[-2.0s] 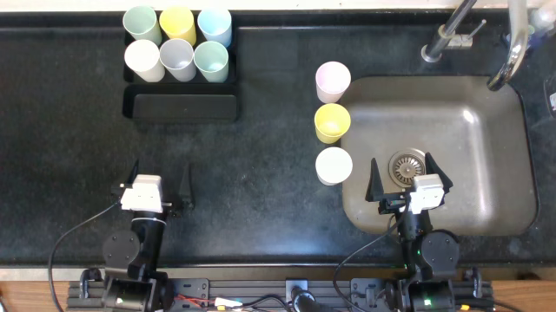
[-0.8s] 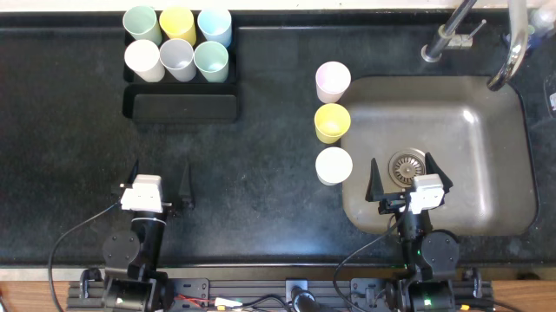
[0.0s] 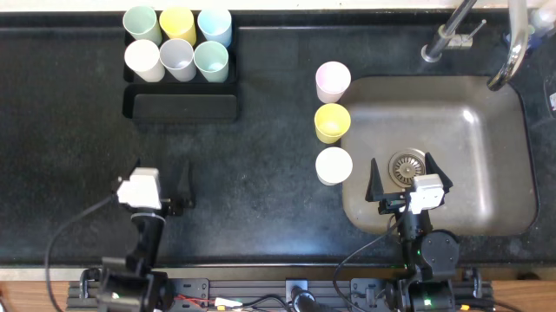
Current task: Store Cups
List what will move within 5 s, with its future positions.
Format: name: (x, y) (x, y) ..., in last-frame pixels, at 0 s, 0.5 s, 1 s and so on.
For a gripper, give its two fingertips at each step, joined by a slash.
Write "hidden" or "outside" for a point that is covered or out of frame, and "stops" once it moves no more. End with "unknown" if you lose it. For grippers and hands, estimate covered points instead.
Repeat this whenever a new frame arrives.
pink cup: (333, 81) (333, 81) (333, 81) (333, 81) (331, 81) (313, 73) (221, 57) (112, 103) (128, 103) (133, 91) (136, 92)
robot's left gripper: (140, 159)/(186, 161) (183, 43)/(231, 40) (300, 81)/(343, 82) (295, 83)/(337, 76) (289, 88)/(329, 79) (309, 76)/(310, 76) (172, 44)/(172, 43) (112, 139)/(112, 138) (112, 116)/(112, 116) (118, 110)/(119, 109) (120, 112)/(120, 111)

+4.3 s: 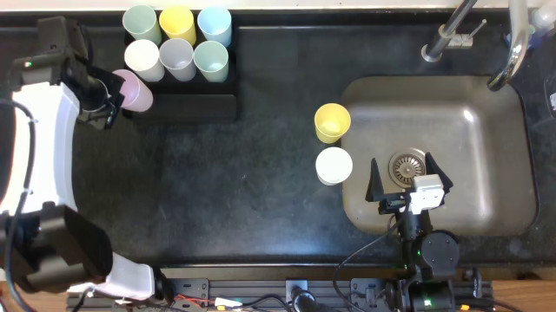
yellow cup: (332, 123) (332, 123) (332, 123) (332, 123) (332, 123) (332, 123) (332, 123) (330, 120) (286, 99) (206, 77) (172, 78)
robot's left gripper: (116, 107)/(117, 107) (119, 110)/(119, 110) (127, 108)/(128, 107) (126, 112)/(130, 103) (114, 118)/(132, 78) (263, 102)/(306, 86) (291, 127)/(332, 118) (305, 127)/(319, 124) (289, 113)/(290, 112) (162, 81)/(162, 81) (160, 99)/(160, 98)

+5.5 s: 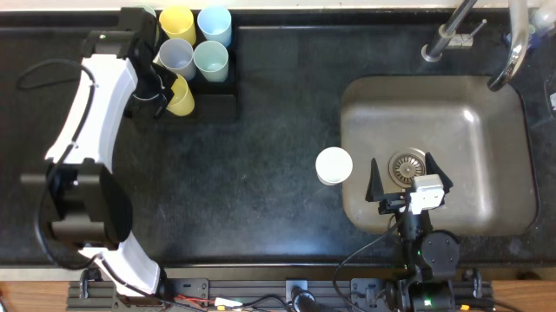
robot's left gripper: (163, 107)/(163, 106) (163, 112)/(169, 103) (149, 125)/(170, 88) (108, 224)/(133, 176) (87, 137)/(132, 132) (121, 162)/(170, 161) stops
robot's right gripper: (375, 159)/(425, 153) (375, 159)/(425, 153) (375, 159)/(425, 153) (375, 159)/(425, 153) (375, 159)/(425, 153) (375, 159)/(425, 153) (375, 159)/(425, 153) (375, 159)/(425, 153) (375, 159)/(425, 153) (372, 164)/(422, 155) (378, 136)/(432, 126)

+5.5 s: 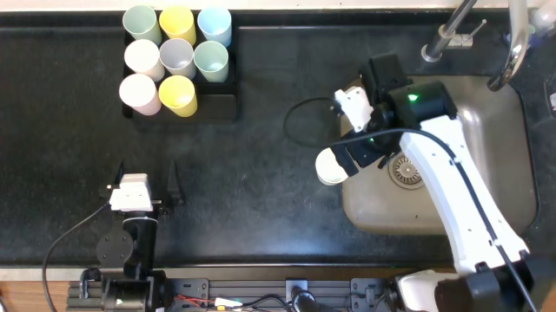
white cup: (334, 166) (334, 166) (334, 166) (334, 164) (318, 112) (250, 75) (213, 79) (216, 90) (218, 97) (219, 100) (221, 102)
robot's right gripper: (342, 163)/(378, 136) (345, 163)/(376, 137) (341, 160)/(371, 134) (352, 151)/(352, 151) (339, 123)/(339, 123) (246, 34)/(246, 34) (229, 68)/(229, 68) (230, 77)/(230, 77) (232, 84)/(232, 84) (233, 89)/(233, 89) (236, 92)/(236, 92)

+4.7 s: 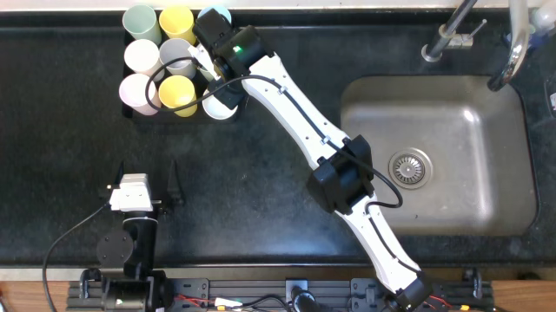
robot's right gripper: (234, 91)/(234, 91) (237, 93)/(237, 93) (221, 106)/(246, 74) (216, 86)/(243, 53) (304, 20)/outside (375, 132)/(429, 125) (390, 96)/(441, 102) (398, 133)/(444, 142) (402, 151)/(449, 160) (399, 151)/(446, 159) (377, 157)/(423, 155)

